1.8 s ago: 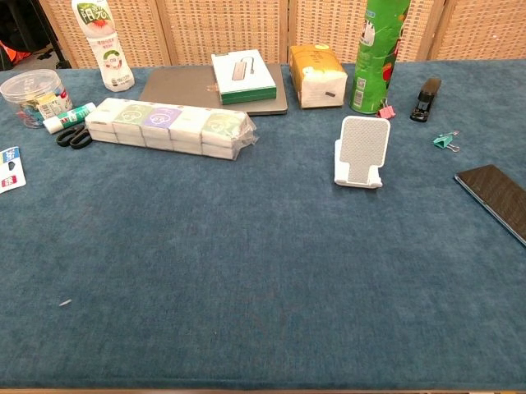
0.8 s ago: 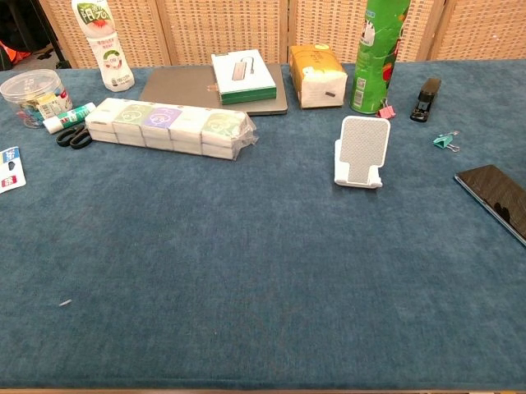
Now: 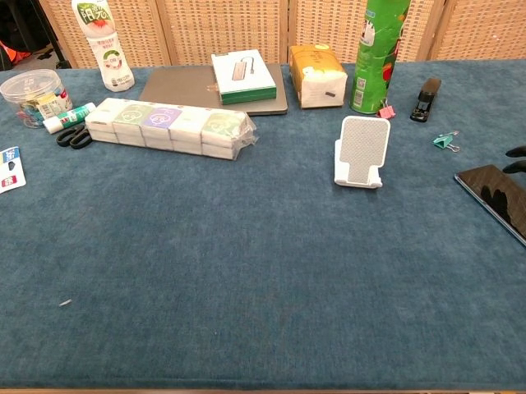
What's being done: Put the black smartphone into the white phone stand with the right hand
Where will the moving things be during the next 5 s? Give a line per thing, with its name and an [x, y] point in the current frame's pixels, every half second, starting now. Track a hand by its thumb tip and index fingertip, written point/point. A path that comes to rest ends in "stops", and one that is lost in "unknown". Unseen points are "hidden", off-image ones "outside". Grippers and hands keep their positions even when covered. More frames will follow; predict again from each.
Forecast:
black smartphone: [510, 204] [505, 207] [479, 204] [463, 193] [463, 193] [463, 193] [463, 193] [463, 193] [488, 184] [489, 140] [441, 74]
silver and black robot hand: [524, 246]/[503, 170] [524, 256]/[482, 181] [509, 252]/[426, 176] [478, 232]/[404, 160] [514, 217]/[413, 166] [505, 216]/[405, 176] [499, 219]/[403, 183] [493, 222]/[403, 189] [505, 218]/[434, 186] [501, 181]/[440, 151] [453, 113]/[390, 89]

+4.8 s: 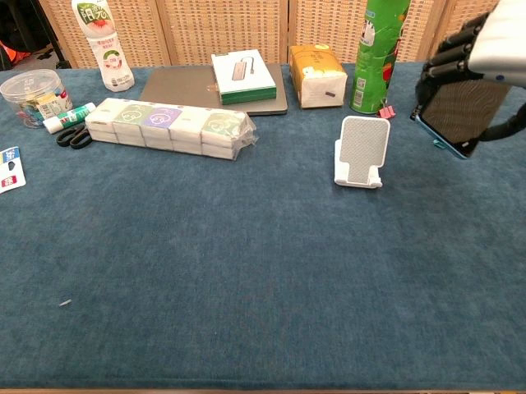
black smartphone: [468, 95] [399, 42] [365, 60] [371, 75] [372, 89] [366, 104] [364, 114] [368, 121] [375, 124] stops
silver and black robot hand: [479, 137]/[417, 107] [414, 76]/[349, 62] [380, 106]/[315, 96] [384, 123]/[323, 117] [388, 140]/[327, 137] [384, 154]/[324, 154] [384, 161]/[325, 163] [390, 165]/[331, 169] [398, 168]/[334, 170] [405, 170]/[312, 161] [408, 170]/[304, 144]

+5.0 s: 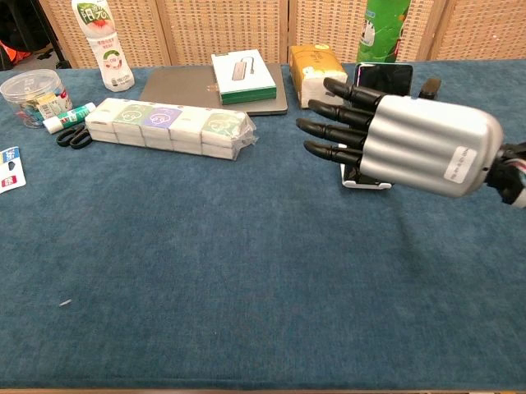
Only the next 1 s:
silver and black robot hand: [408, 170]/[304, 144] [489, 91]/[381, 24] outside

